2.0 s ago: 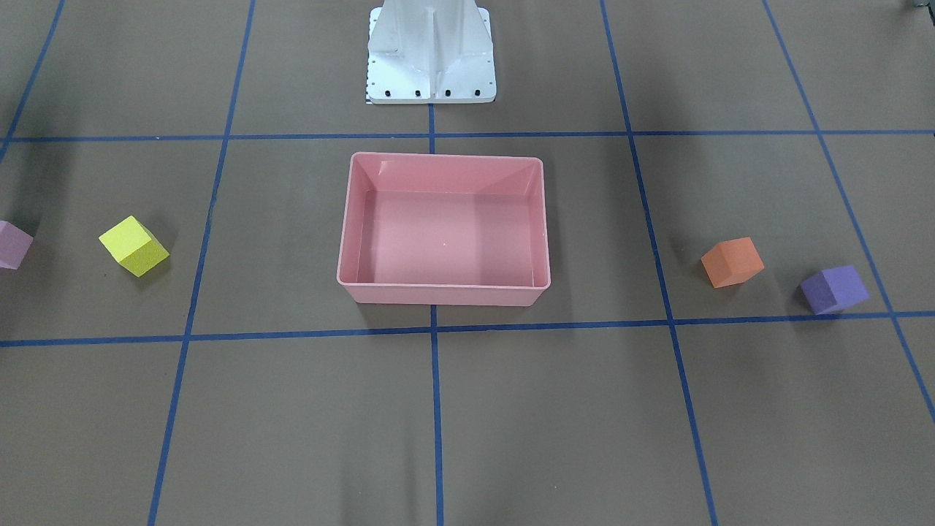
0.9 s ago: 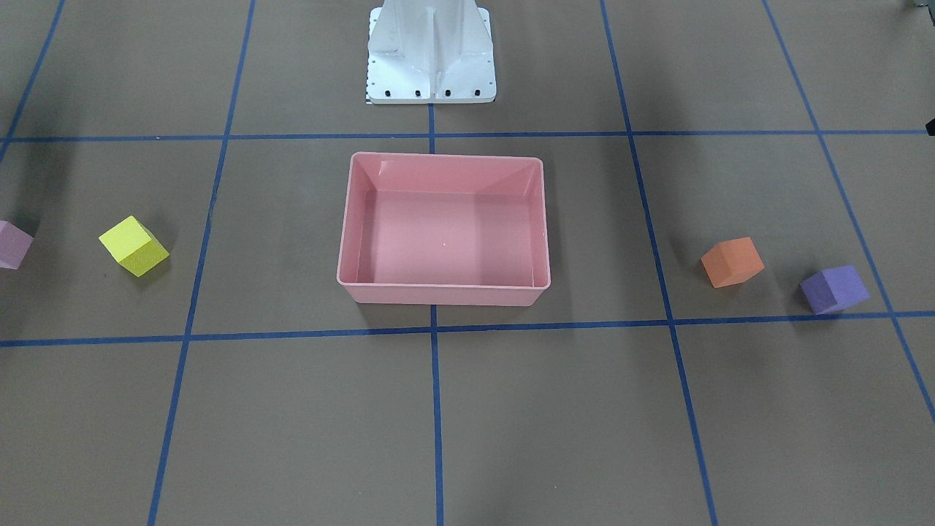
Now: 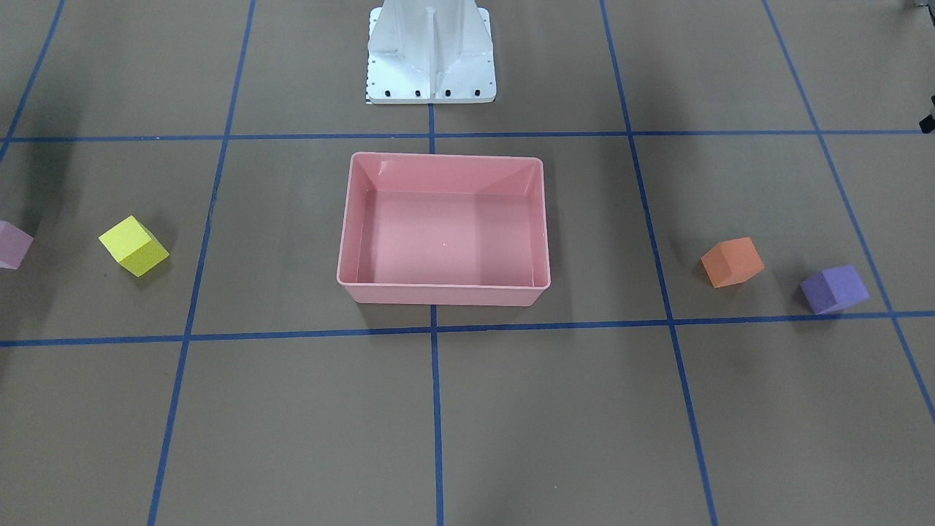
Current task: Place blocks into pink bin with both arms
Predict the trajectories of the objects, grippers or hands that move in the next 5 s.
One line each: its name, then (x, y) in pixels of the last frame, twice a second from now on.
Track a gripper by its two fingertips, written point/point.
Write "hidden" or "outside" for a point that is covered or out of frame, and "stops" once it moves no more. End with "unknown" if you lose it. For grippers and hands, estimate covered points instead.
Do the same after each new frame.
light pink block: (10, 244) (13, 246) (15, 249) (15, 250) (14, 249) (13, 248) (13, 247) (14, 249) (16, 253) (25, 250) (35, 247)
robot's left gripper: outside/(923, 129) outside/(923, 127) outside/(923, 127) outside/(923, 128) outside/(923, 128) outside/(923, 127) outside/(923, 127) outside/(923, 126) outside/(923, 125) outside/(917, 123) (931, 142)/(885, 139)
robot's right gripper: outside (17, 242)/outside (27, 247)/outside (25, 243)/outside (11, 237)/outside (19, 241)/outside (26, 241)/outside (27, 244)/outside (26, 247)/outside (24, 245)/outside (41, 237)/(9, 237)

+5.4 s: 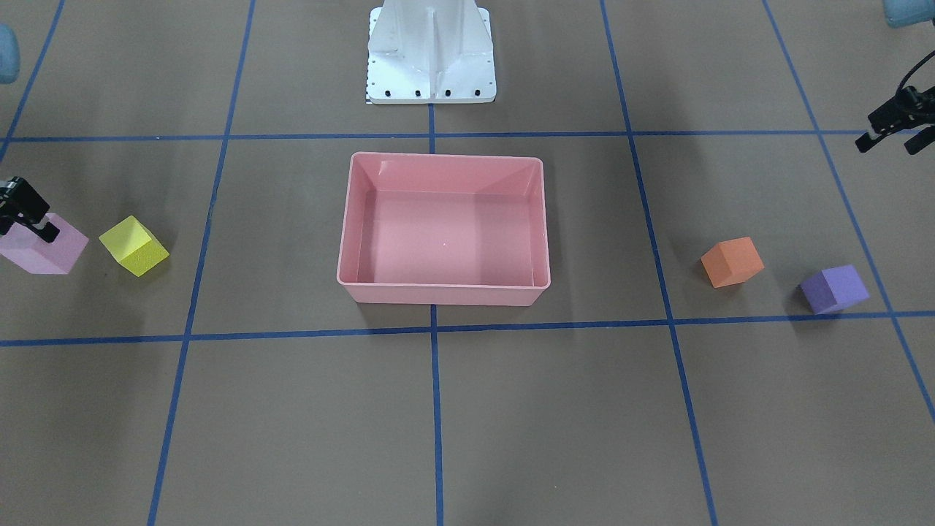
light pink block: (42, 244) (209, 220) (360, 198) (392, 191) (404, 208) stops
orange block: (732, 262) (732, 262) (732, 262) (732, 262) (732, 262) (732, 262) (728, 259) (670, 229) (609, 202) (527, 189) (497, 185)
robot's left gripper: (865, 166)/(818, 167) (834, 203)/(788, 206) (807, 231)/(760, 235) (773, 244)/(727, 250) (759, 256)/(713, 263) (759, 256)/(713, 265) (748, 258)/(715, 264) (706, 231)/(679, 237) (619, 191)/(590, 200) (535, 176)/(505, 185) (503, 177)/(474, 186)
robot's right gripper: (124, 237)/(95, 236) (304, 210)/(274, 208) (396, 183)/(366, 180) (408, 185)/(375, 182) (415, 182)/(365, 178) (409, 186)/(359, 181) (307, 204)/(257, 195) (196, 221)/(141, 213) (136, 233)/(82, 221) (124, 243)/(76, 222) (131, 245)/(89, 222)

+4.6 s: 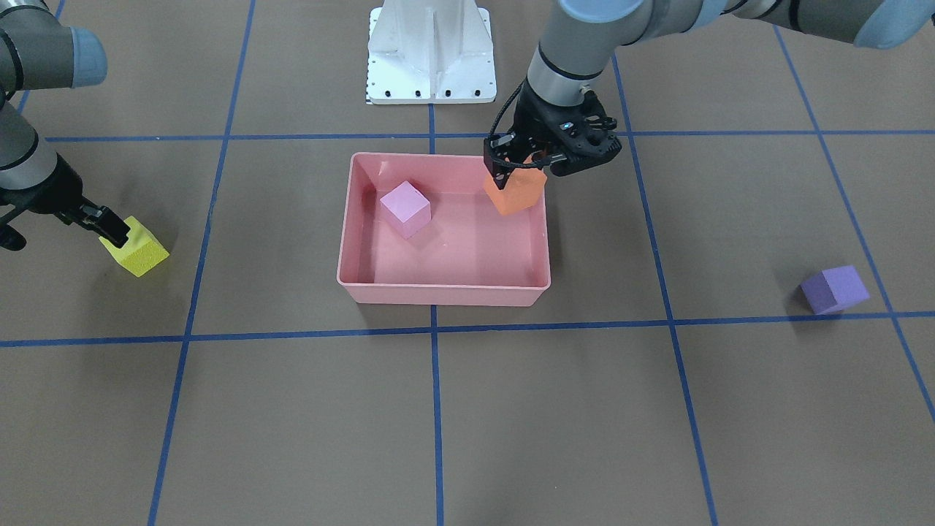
yellow block: (134, 245) (134, 245) (134, 245) (134, 245) (134, 245) (170, 240) (254, 229) (338, 217) (391, 229) (409, 242) (414, 250)
orange block: (514, 187) (493, 184) (483, 190) (488, 209) stops
robot's left gripper: (528, 177)/(498, 186) (500, 177)/(471, 185) (492, 176)/(463, 184) (498, 171)/(456, 184) (503, 170)/(454, 184) (564, 162)/(513, 169) (714, 178)/(658, 178) (827, 223)/(769, 220) (892, 245)/(833, 244) (901, 264)/(847, 272) (880, 285)/(833, 298)
robot's right gripper: (124, 243)/(77, 222) (133, 248)/(92, 224) (138, 264)/(103, 238) (139, 265)/(106, 238) (146, 258)/(115, 232) (157, 248)/(134, 230) (228, 239)/(201, 221) (357, 215)/(326, 199) (416, 229)/(387, 214) (426, 240)/(398, 226) (429, 239)/(396, 223)

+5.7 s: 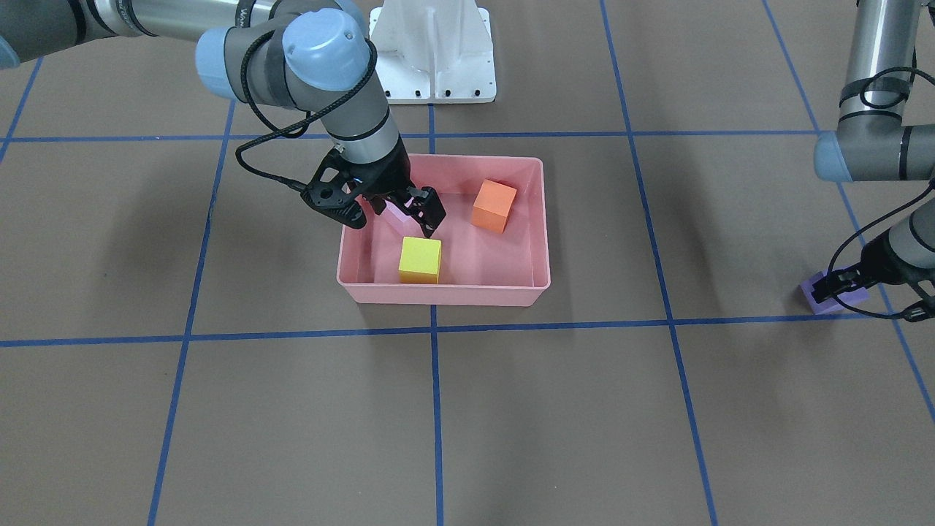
purple block: (834, 289) (799, 285) (735, 271) (566, 231) (481, 227) (476, 232) stops
robot's left gripper: (861, 285)/(816, 297) (827, 288)/(798, 295) (702, 254)/(679, 262) (533, 216)/(506, 225) (494, 223)/(467, 233) (499, 221)/(456, 237) (559, 184)/(509, 192) (765, 194)/(709, 189) outside/(904, 217) outside outside
robot's right gripper: (429, 233)/(383, 213) (375, 224)/(331, 201) (284, 230)/(236, 211) (215, 240)/(164, 224) (199, 240)/(148, 226) (197, 241)/(146, 227) (148, 245)/(95, 232) (26, 229)/outside outside outside outside

